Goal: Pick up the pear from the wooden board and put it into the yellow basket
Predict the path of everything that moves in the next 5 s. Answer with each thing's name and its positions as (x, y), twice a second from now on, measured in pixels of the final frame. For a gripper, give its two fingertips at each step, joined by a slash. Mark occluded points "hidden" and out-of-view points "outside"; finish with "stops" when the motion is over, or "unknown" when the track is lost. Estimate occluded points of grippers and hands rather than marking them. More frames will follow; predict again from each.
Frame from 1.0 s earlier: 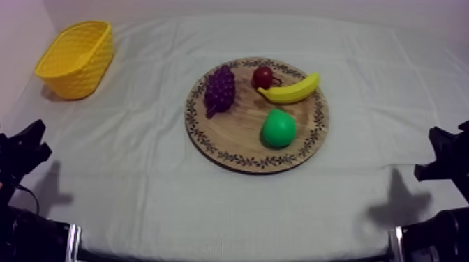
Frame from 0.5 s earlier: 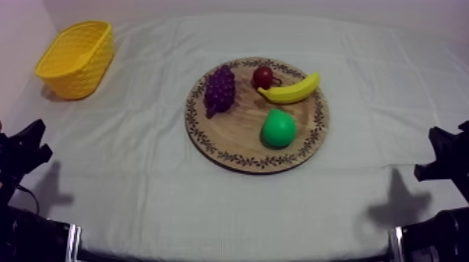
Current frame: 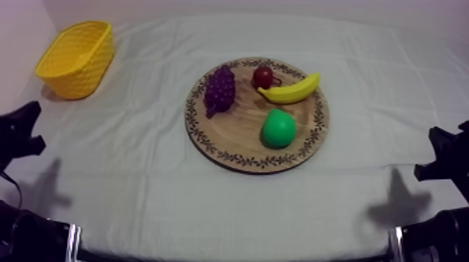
robot's left gripper: (33, 107)/(33, 107) (14, 30)/(14, 30) outside outside (210, 28)/(212, 28) (210, 55)/(261, 62) (229, 78)/(286, 88) (243, 94)/(292, 106) (255, 109)/(301, 123) (253, 123)/(297, 136) (258, 127)/(288, 136)

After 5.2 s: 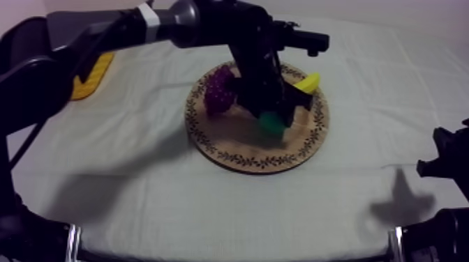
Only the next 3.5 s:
green pear: (273, 117) (223, 53) hidden (54, 18) (60, 41) (74, 64) (83, 66) (84, 64)
robot's left gripper: (255, 116)/(285, 125) (206, 60)/(239, 61) outside (44, 2)/outside (44, 31)/(72, 22) (22, 28)/(60, 14) (0, 20)/(16, 10) outside

